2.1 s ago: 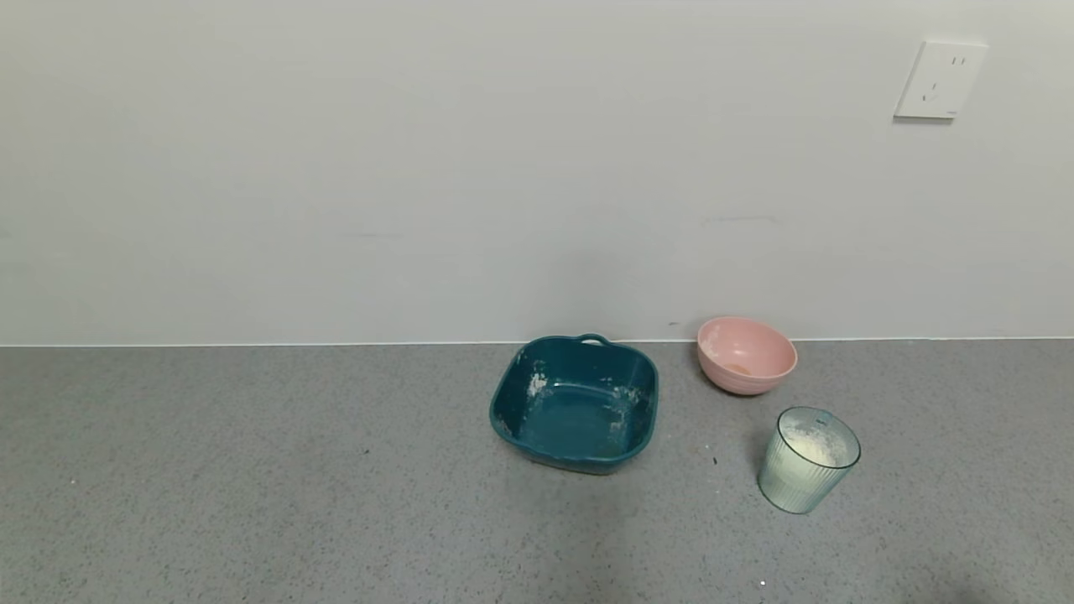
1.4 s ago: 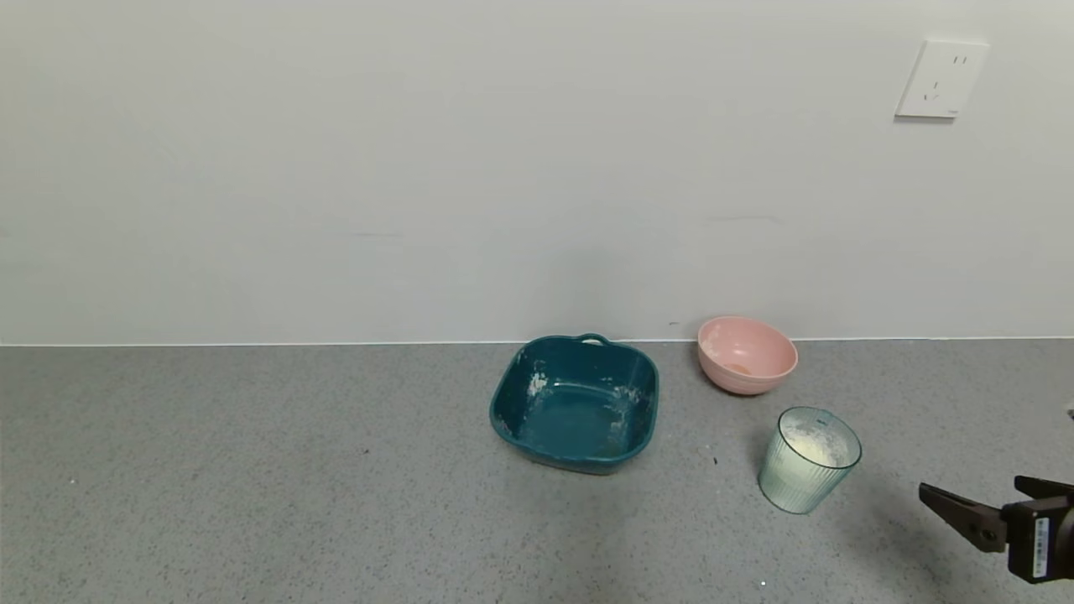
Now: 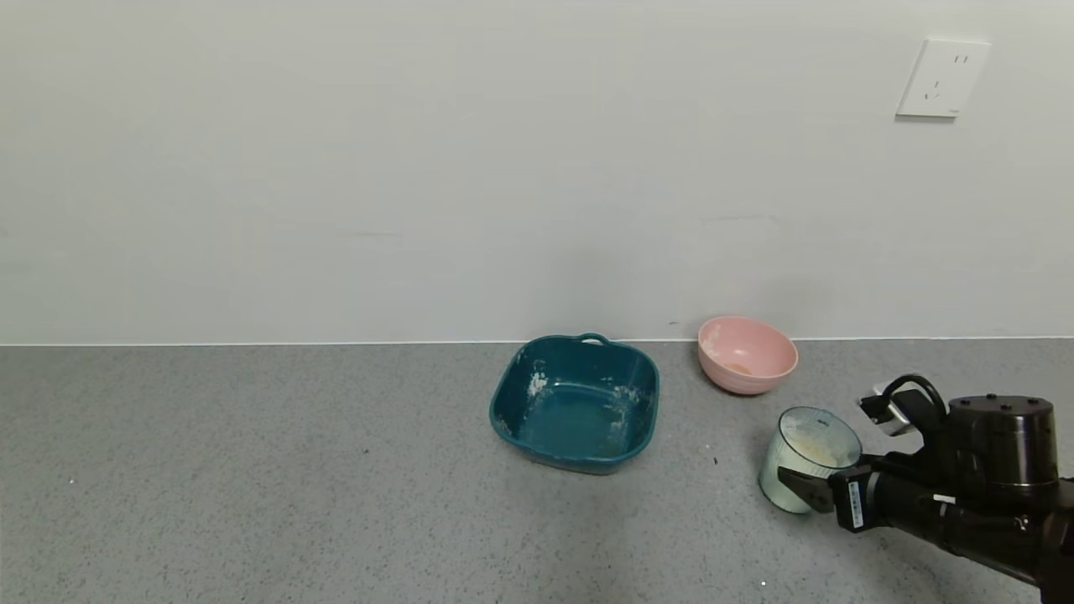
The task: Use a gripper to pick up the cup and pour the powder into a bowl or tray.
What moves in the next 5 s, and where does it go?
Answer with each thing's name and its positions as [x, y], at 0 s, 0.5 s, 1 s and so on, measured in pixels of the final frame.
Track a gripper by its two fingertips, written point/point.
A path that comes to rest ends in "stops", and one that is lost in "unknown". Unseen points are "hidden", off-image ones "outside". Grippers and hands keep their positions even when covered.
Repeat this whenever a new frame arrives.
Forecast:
clear ribbed cup: [807, 460] [807, 460] [804, 455] [801, 451] [802, 449] [804, 447] [813, 436] [798, 377] [768, 337] [743, 316] [722, 312]
robot's right gripper: [786, 472]/[852, 457] [771, 470]/[835, 456] [768, 462]/[831, 449] [764, 462]/[827, 450] [769, 465]/[822, 454] [772, 464]/[821, 454] [782, 448]/[832, 438] [763, 389]/[816, 377] [736, 343]/[790, 328] [715, 330]/[767, 306] [698, 317]/[746, 284]

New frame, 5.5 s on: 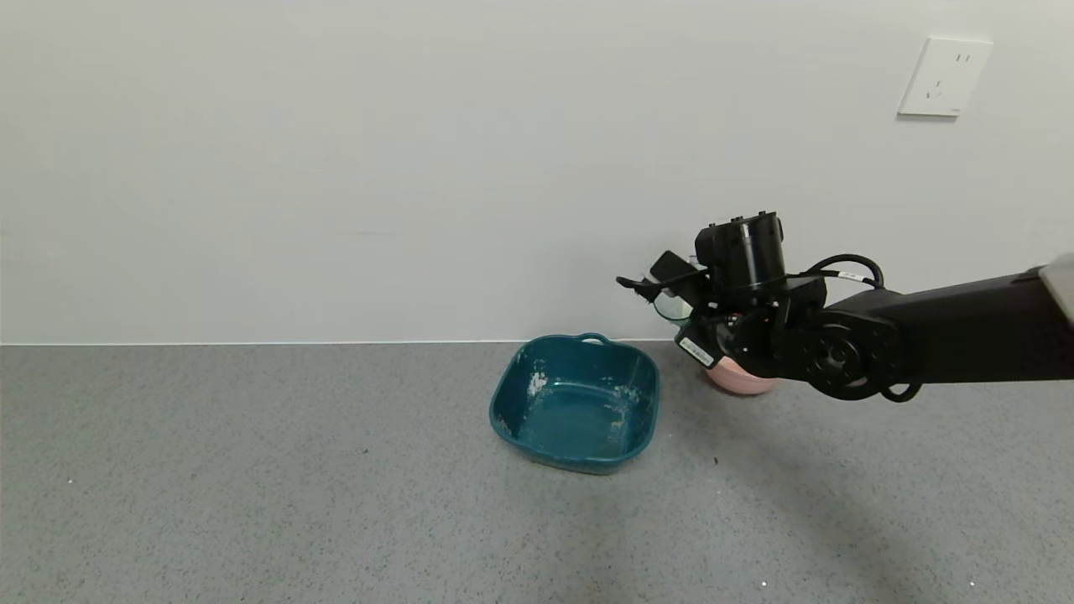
clear ribbed cup: [703, 309] [681, 331] [673, 337] [679, 337] [685, 336] [686, 337] [680, 337] [672, 333] [670, 320] [679, 329] [691, 340]
robot's right gripper: [688, 326]/[727, 283] [676, 344]/[705, 295] [679, 358]/[694, 304] [697, 354]/[703, 299] [697, 351]/[697, 299] [696, 358]/[689, 306] [691, 360]/[682, 307] [681, 352]/[671, 300] [679, 342]/[672, 290] [693, 333]/[701, 281] [691, 344]/[715, 295]

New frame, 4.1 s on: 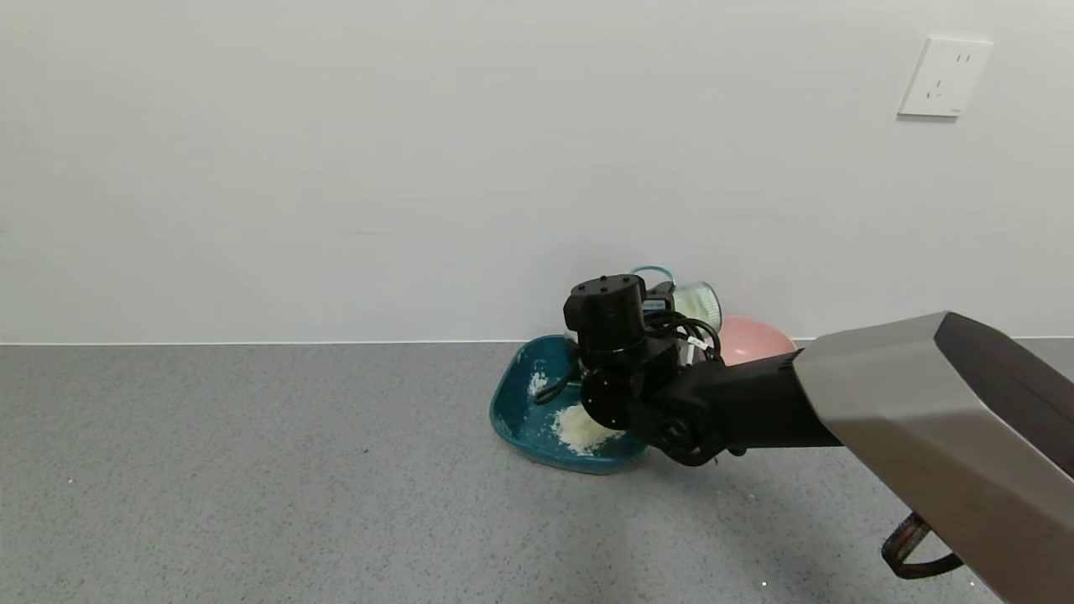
clear ribbed cup: [670, 319] [681, 330] [692, 341] [710, 351] [740, 353] [781, 364] [811, 391] [814, 417] [814, 439] [810, 447] [808, 452]
robot's right gripper: [678, 338]/[672, 286] [696, 336]/[707, 283] [689, 344]/[714, 296] [694, 368]/[735, 326] [716, 384]/[770, 357] [748, 369]/[808, 359] [774, 398]/[833, 395] [779, 428]/[838, 425] [779, 445]/[837, 442] [776, 455]/[833, 451] [775, 456]/[832, 452]

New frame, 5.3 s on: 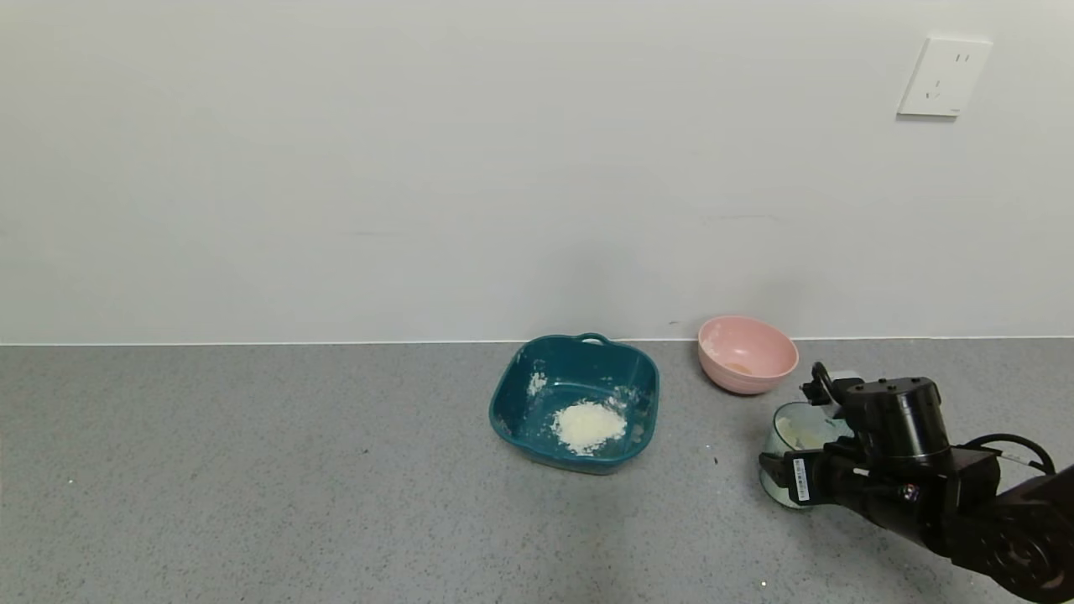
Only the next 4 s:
robot's right gripper: [768, 457]/[833, 452] [767, 459]/[839, 453] [783, 464]/[861, 457] [822, 484]/[908, 477] [887, 507]/[987, 500] [999, 554]/outside outside outside outside

